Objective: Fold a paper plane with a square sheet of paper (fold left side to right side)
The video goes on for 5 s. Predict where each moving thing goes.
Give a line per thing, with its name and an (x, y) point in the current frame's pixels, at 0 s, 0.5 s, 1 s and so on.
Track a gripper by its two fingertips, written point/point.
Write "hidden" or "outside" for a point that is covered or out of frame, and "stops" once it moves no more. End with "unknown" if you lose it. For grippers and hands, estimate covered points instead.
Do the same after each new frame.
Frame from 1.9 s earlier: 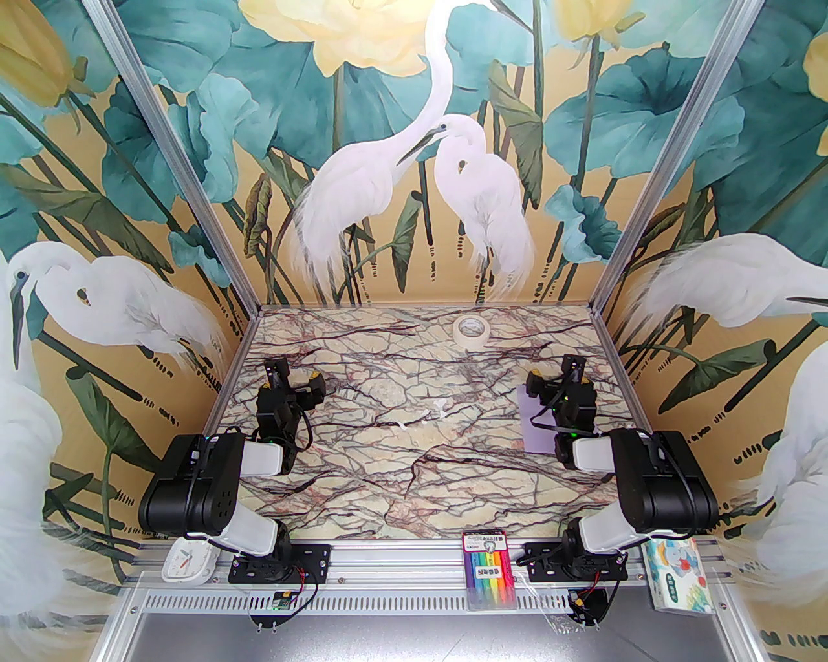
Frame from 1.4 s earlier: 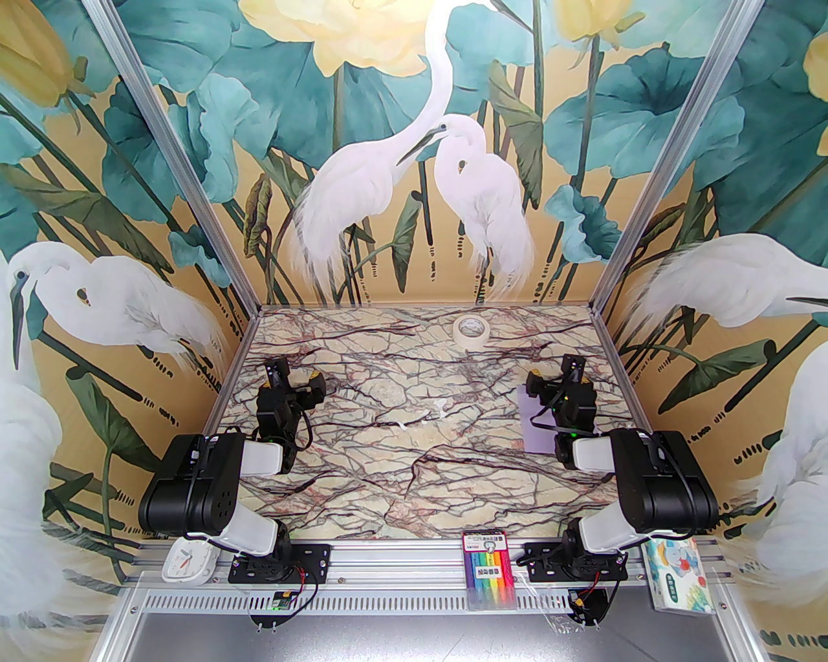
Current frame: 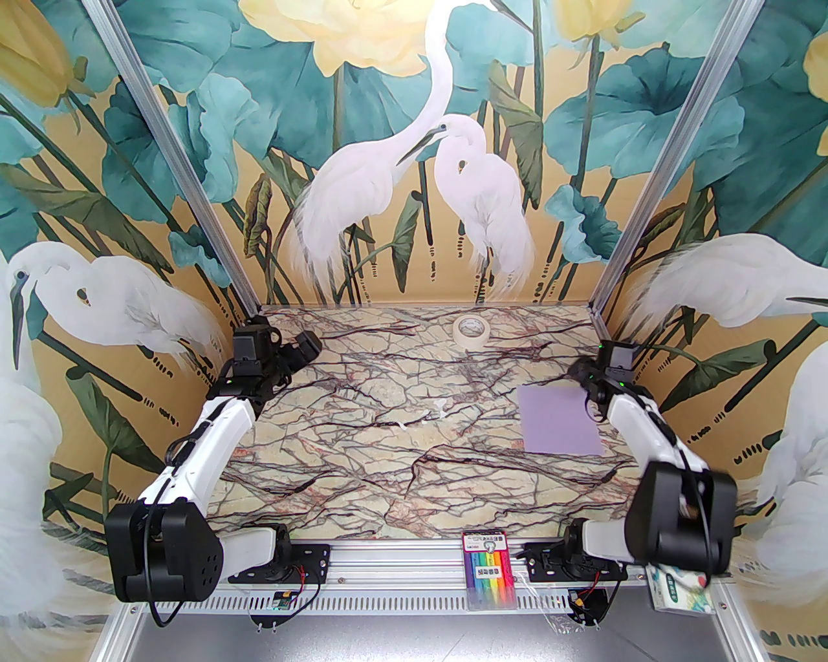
purple square paper: (559, 419) (554, 418) (516, 420) (471, 423) (441, 424) (441, 424) (438, 423) (432, 420) (432, 420) (434, 419) (439, 417)
left gripper: (268, 346)/(312, 340) (276, 356)/(321, 347) (280, 363)/(324, 352) (292, 378)/(331, 362) (317, 402)/(350, 376) (360, 435)/(389, 403) (370, 437)/(398, 408) (373, 435)/(400, 407) (383, 431)/(406, 407) (394, 427)/(415, 408) (407, 423)/(428, 405)
right gripper: (573, 372)/(596, 385) (549, 395)/(563, 405) (503, 404)/(515, 413) (458, 412)/(470, 420) (435, 414)/(448, 420) (461, 403)/(472, 409) (459, 426)/(470, 431) (448, 435)/(458, 440) (453, 425)/(463, 430) (457, 419)/(466, 424) (457, 419)/(466, 424)

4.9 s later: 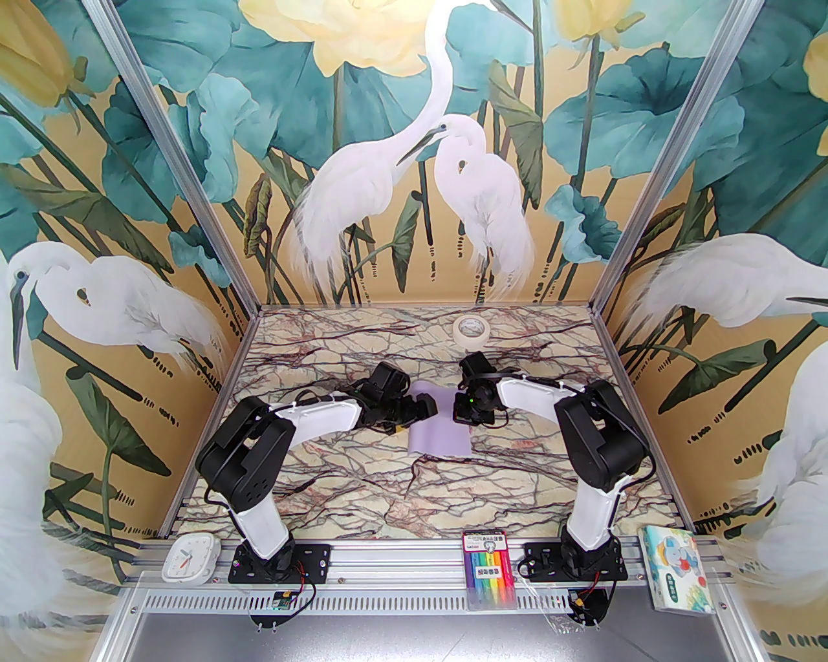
left gripper: (405, 425)/(426, 409) (413, 414)/(437, 393) (409, 407)/(433, 386) (409, 415)/(434, 391) (421, 413)/(448, 386) (428, 410)/(453, 386) (432, 408)/(455, 385) (433, 408)/(456, 385) (433, 408)/(454, 388) (432, 406)/(446, 394) (435, 416)/(447, 408)
right gripper: (457, 419)/(466, 424) (457, 419)/(466, 424) (457, 419)/(466, 424) (457, 419)/(466, 424) (458, 417)/(467, 423) (464, 408)/(471, 415) stops

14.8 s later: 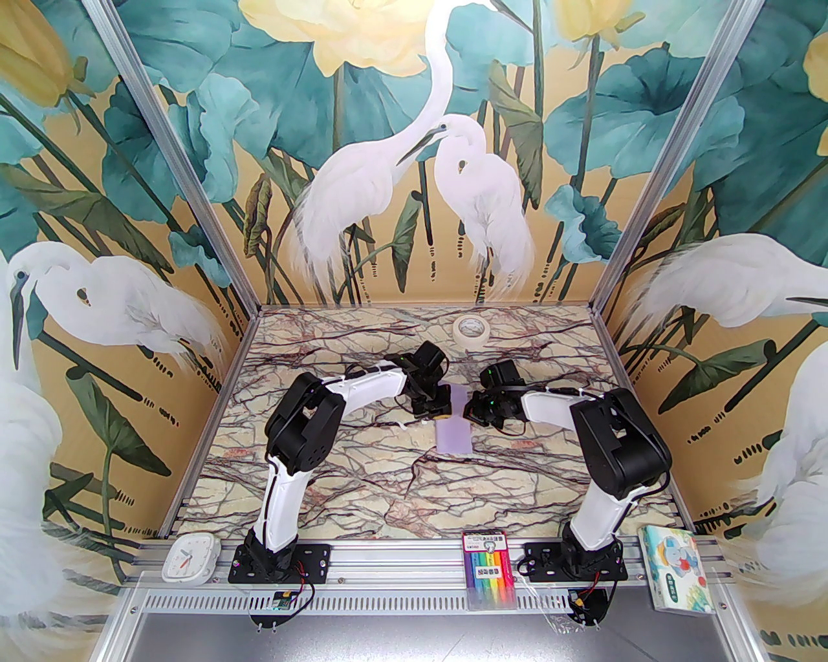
left gripper: (437, 419)/(446, 416) (432, 423)/(440, 420) (430, 422)/(438, 419) (430, 423)/(436, 420) (433, 405)/(440, 403) (430, 402)/(438, 399) (426, 403)/(433, 399) (427, 418)/(435, 415) (432, 442)/(440, 439) (430, 445)/(438, 442) (431, 424)/(439, 421)

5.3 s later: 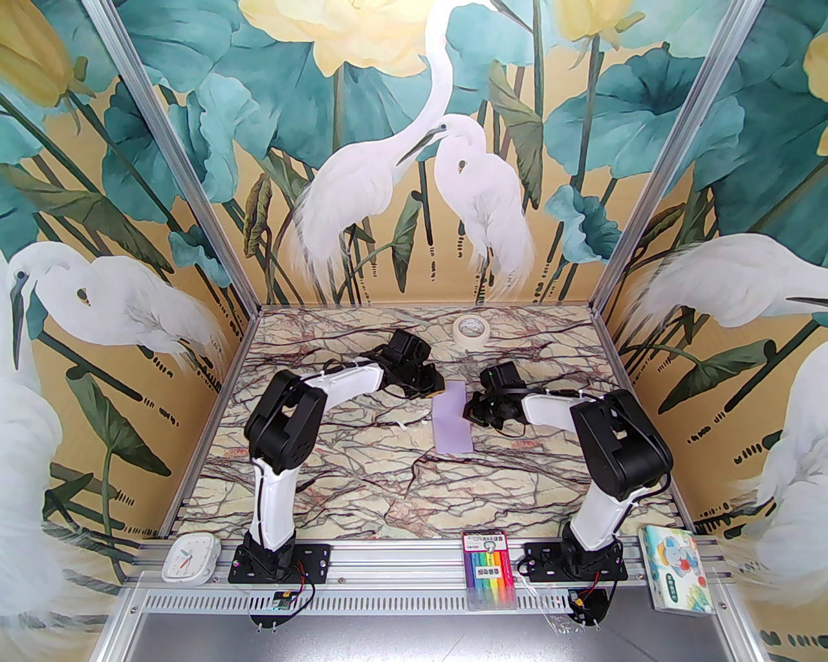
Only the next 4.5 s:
right gripper: (463, 415)/(468, 420) (464, 415)/(469, 420) (465, 415)/(470, 420) (463, 416)/(468, 421) (449, 421)/(455, 426) (435, 425)/(441, 431) (436, 436)/(443, 441) (438, 447)/(446, 451) (440, 452)/(448, 456) (437, 443)/(444, 447)

